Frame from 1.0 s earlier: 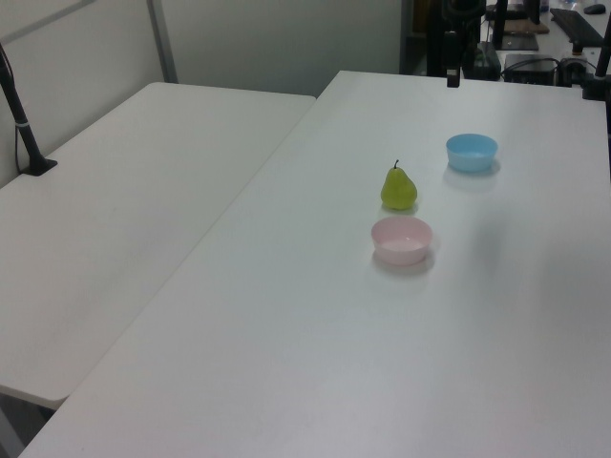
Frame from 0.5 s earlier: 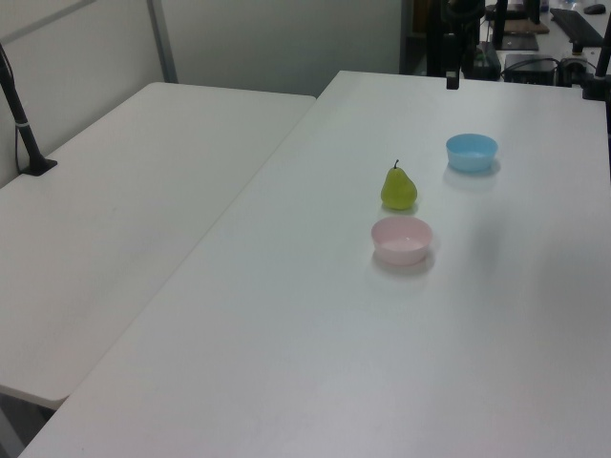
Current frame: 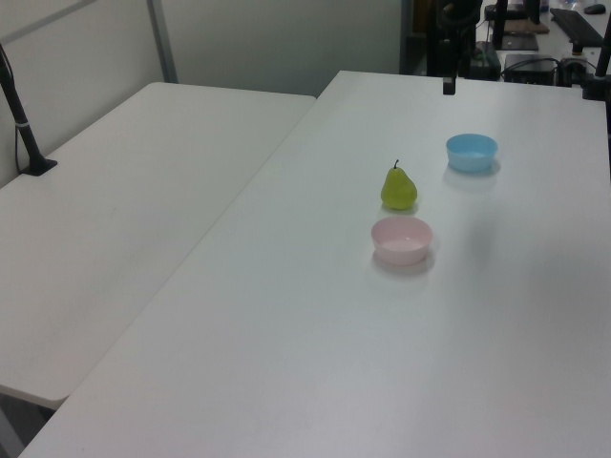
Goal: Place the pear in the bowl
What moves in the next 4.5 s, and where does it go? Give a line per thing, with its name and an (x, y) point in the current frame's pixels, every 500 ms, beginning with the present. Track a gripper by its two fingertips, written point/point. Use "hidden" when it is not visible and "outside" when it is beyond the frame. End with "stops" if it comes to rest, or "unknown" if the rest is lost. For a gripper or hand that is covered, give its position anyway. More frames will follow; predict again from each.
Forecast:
green pear: (399, 190) (399, 190) (399, 190) (398, 185) (394, 170) (391, 163) (392, 195) (398, 230) (402, 236) (402, 236)
gripper: (463, 79)/(449, 96) (427, 121)/(415, 140) (406, 166)/(396, 188) (403, 178)/(398, 191) (401, 153)/(396, 166) (393, 153)/(389, 167) (389, 183)/(387, 198) (399, 219)/(398, 236) (401, 181)/(397, 208) (448, 82)/(433, 99)

